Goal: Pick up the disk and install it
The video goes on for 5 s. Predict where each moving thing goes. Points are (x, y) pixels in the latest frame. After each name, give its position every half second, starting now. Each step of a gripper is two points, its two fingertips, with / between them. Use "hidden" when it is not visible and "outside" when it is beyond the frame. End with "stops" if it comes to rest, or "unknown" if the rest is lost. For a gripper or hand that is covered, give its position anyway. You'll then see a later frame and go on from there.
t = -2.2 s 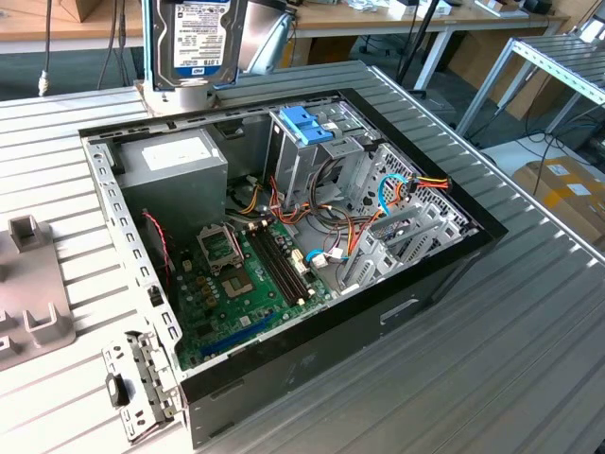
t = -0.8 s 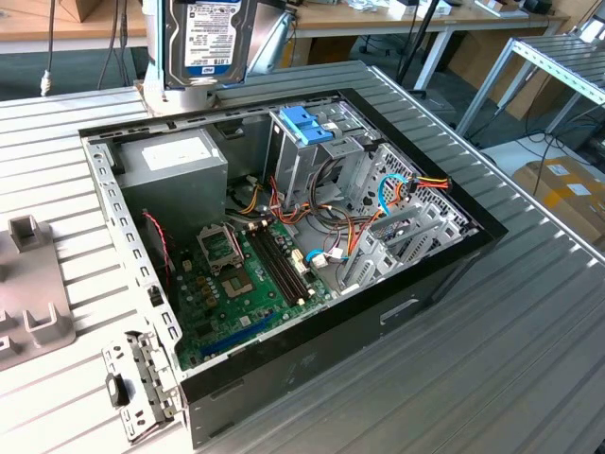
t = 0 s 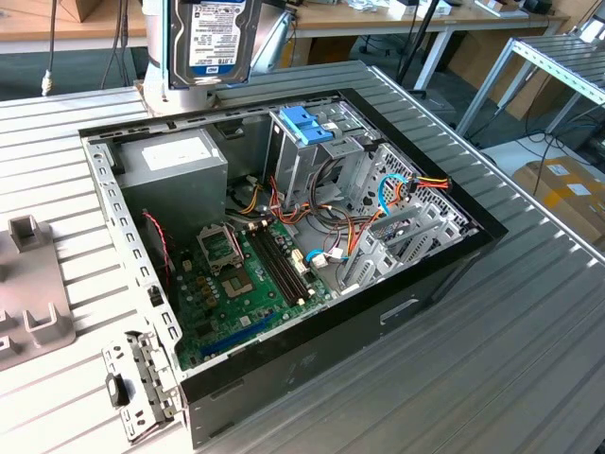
hard disk in blue caddy: (213, 18) (216, 18) (220, 18) (224, 18) (226, 19) (228, 21) (229, 22) (231, 24) (233, 26) stops
gripper: outside/(189, 8) outside/(192, 8) outside/(196, 7) outside/(201, 8) outside/(204, 9) outside/(206, 11) outside/(208, 13) outside/(210, 15) (202, 1)/(212, 16) stops

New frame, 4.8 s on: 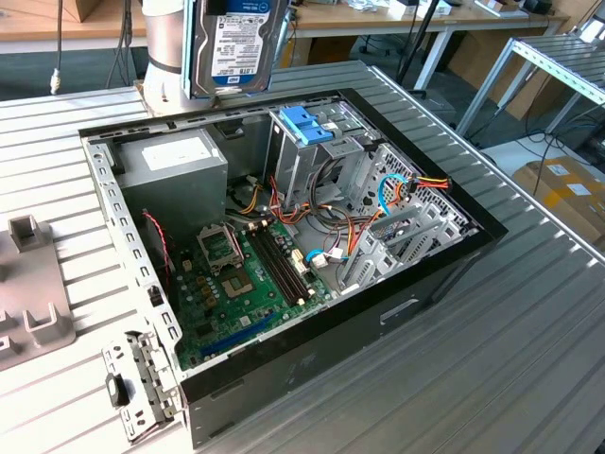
hard disk in blue caddy: (235, 27) (237, 29) (238, 30) (240, 31) (242, 32) (243, 34) (245, 35) (247, 37) (249, 39) (251, 40) (253, 42)
gripper: (204, 3)/(214, 18) (205, 4)/(216, 19) (207, 5)/(218, 21) (208, 7)/(219, 22) (210, 8)/(221, 23) (213, 10)/(223, 25) (214, 11)/(225, 27) (216, 12)/(227, 28) (218, 14)/(229, 30) (220, 16)/(231, 32) (222, 17)/(233, 34)

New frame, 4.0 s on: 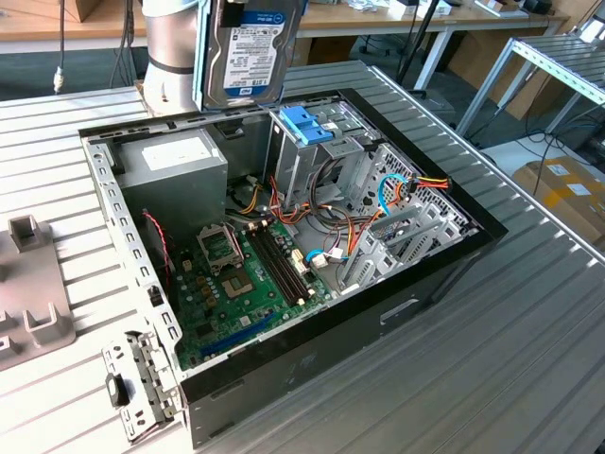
hard disk in blue caddy: (249, 39) (251, 40) (253, 42) (255, 44) (257, 45) (259, 47) (262, 49) (265, 52) (272, 58) (281, 66) (285, 70)
gripper: (218, 14)/(229, 30) (220, 16)/(231, 32) (222, 17)/(233, 34) (224, 19)/(235, 35) (226, 21)/(237, 37) (228, 23)/(239, 39) (230, 24)/(242, 41) (232, 26)/(244, 43) (236, 30)/(248, 47) (251, 44)/(264, 62) (253, 46)/(266, 64)

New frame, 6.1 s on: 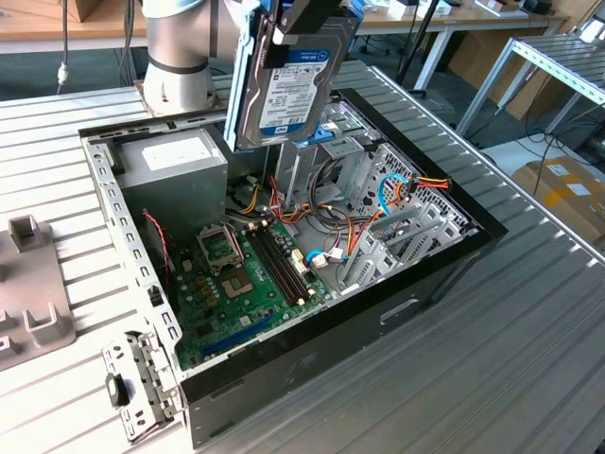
hard disk in blue caddy: (290, 76) (294, 79) (297, 83) (301, 87) (304, 90) (308, 94) (312, 98) (316, 103) (320, 107) (322, 110) (325, 113)
gripper: (259, 51)/(272, 70) (262, 55)/(276, 74) (266, 58)/(280, 77) (269, 62)/(283, 81) (274, 66)/(288, 86) (277, 70)/(292, 90) (282, 75)/(297, 95) (285, 79)/(301, 99) (289, 82)/(305, 103) (292, 86)/(308, 107) (295, 88)/(311, 110)

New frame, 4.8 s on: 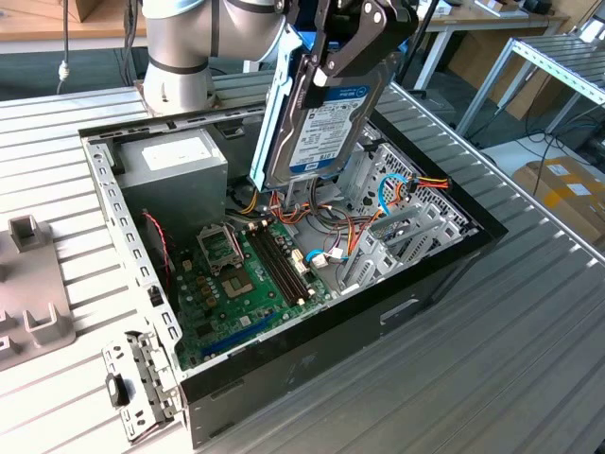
hard disk in blue caddy: (324, 113) (327, 115) (330, 117) (332, 120) (335, 123) (340, 127) (344, 130) (347, 132) (349, 134) (353, 136) (356, 137)
gripper: (294, 87)/(310, 109) (297, 90)/(313, 111) (299, 92)/(315, 114) (302, 95)/(319, 117) (305, 98)/(322, 120) (310, 102)/(327, 125) (314, 105)/(331, 128) (317, 107)/(335, 130) (320, 108)/(338, 131) (323, 110)/(341, 133) (326, 112)/(344, 135)

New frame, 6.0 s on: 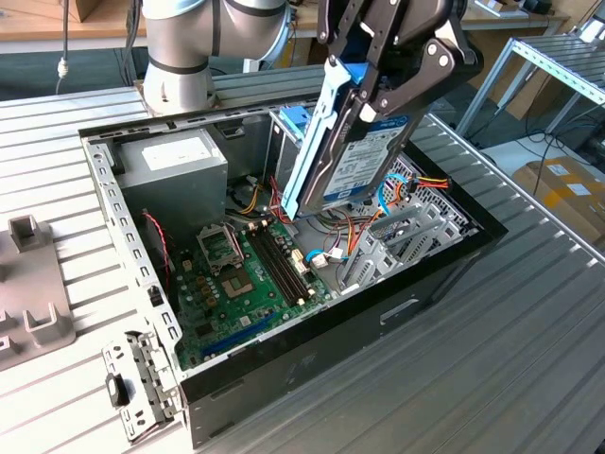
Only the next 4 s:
hard disk in blue caddy: (362, 141) (366, 143) (370, 145) (373, 147) (382, 150) (389, 151) (393, 152) (397, 152) (399, 152)
gripper: (333, 116)/(351, 139) (336, 117)/(354, 141) (340, 118)/(358, 142) (346, 121)/(364, 144) (353, 124)/(372, 148) (361, 125)/(379, 149) (365, 126)/(383, 149) (368, 126)/(387, 149) (372, 126)/(391, 149)

